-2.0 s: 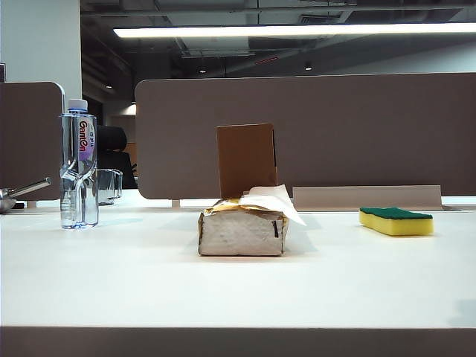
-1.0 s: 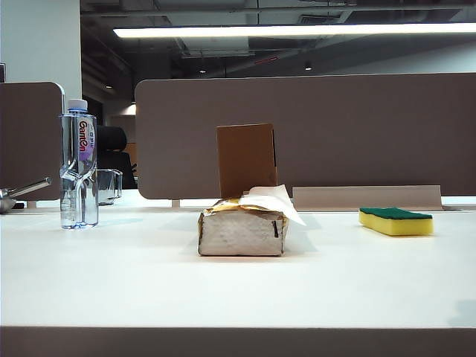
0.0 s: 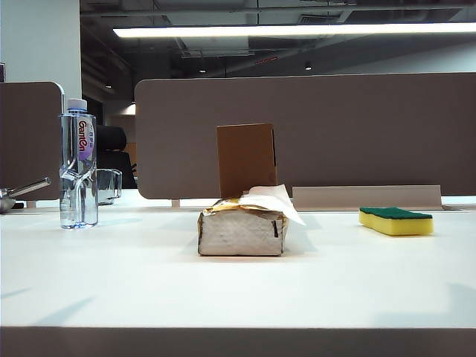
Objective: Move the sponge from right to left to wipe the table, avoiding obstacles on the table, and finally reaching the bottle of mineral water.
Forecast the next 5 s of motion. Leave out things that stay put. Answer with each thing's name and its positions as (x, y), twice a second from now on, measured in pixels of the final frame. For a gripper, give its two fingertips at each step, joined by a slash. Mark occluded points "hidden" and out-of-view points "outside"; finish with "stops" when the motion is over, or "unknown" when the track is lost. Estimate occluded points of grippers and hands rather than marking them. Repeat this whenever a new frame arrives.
yellow and green sponge: (396, 222) (396, 222) (396, 222) (396, 222) (396, 222) (396, 222) (396, 221) (397, 220) (396, 219) (397, 218) (408, 220)
right gripper: outside outside (446, 22)/(475, 44) (428, 87)/(475, 112) (416, 142)/(467, 167) (401, 177)/(447, 199) (388, 199)/(432, 219) (389, 211)/(424, 223) (395, 217)/(407, 218) (403, 216)/(409, 216) (414, 218)/(419, 218)

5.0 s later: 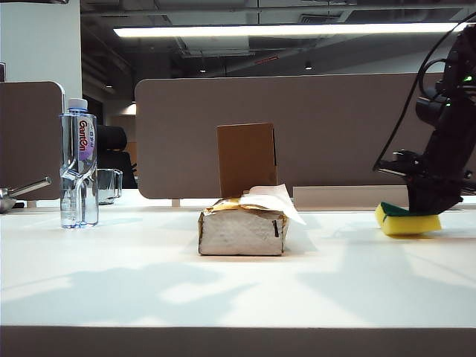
yellow and green sponge: (408, 219) (426, 226) (454, 238) hidden hidden (473, 269) (348, 269) (235, 267) (214, 273) (217, 275) (220, 274)
right gripper: (413, 218)/(418, 218) (432, 225)/(438, 225) (464, 238)/(466, 236) outside outside (475, 268)/(475, 266) (353, 267)/(362, 265) (247, 266)/(258, 266) (226, 263)/(253, 275) (223, 259)/(268, 278) (223, 210)/(271, 228)

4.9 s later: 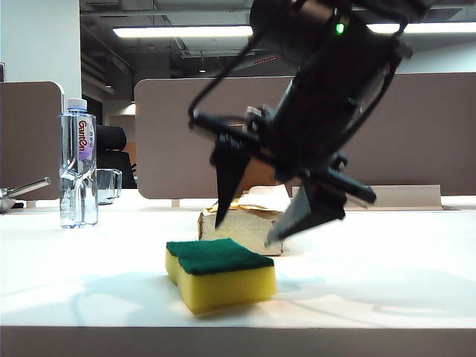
right gripper: (216, 228)/(266, 245) (248, 142)/(294, 160) (338, 70)/(382, 85) (433, 45)/(460, 61) outside outside outside outside outside outside outside
left gripper: outside outside outside outside (52, 0)/(26, 13) (37, 0)/(7, 46) (77, 47)/(40, 121) (141, 138)/(95, 199) (195, 199)/(145, 251) (236, 226)/(182, 274) (251, 230)/(195, 268)

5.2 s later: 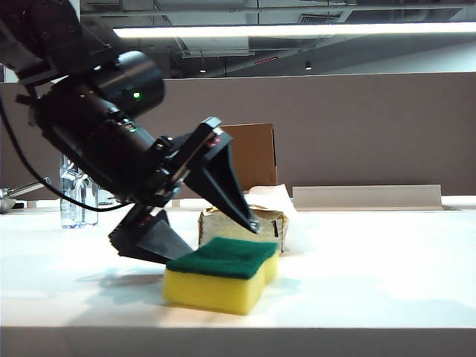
yellow and green sponge: (222, 275) (227, 275) (223, 274) (218, 272) (196, 270) (148, 267) (73, 264) (34, 258) (6, 252) (3, 245) (18, 237)
left gripper: (258, 231)/(201, 266) (255, 247)/(205, 264) (220, 268)/(201, 269) (211, 270)/(198, 269) (189, 267)/(177, 267) (141, 265)/(129, 265) (67, 261)/(56, 261) (29, 256)/(23, 256) (4, 251)/(3, 251) (0, 242)/(0, 242) (8, 232)/(6, 233)

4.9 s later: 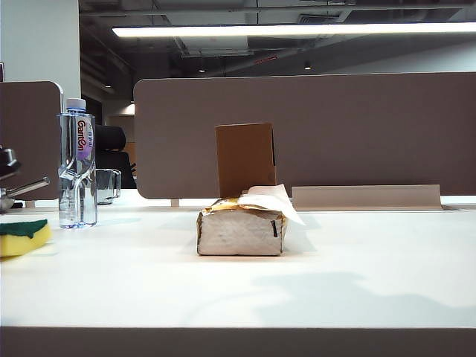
yellow and green sponge: (12, 238) (43, 232) (50, 229) stops
left gripper: (0, 234)/(0, 234) (36, 225)/(29, 227) (44, 223)/(37, 225) (42, 221)/(25, 225) (50, 221)/(17, 231) (51, 164)/(16, 171) outside outside outside outside outside

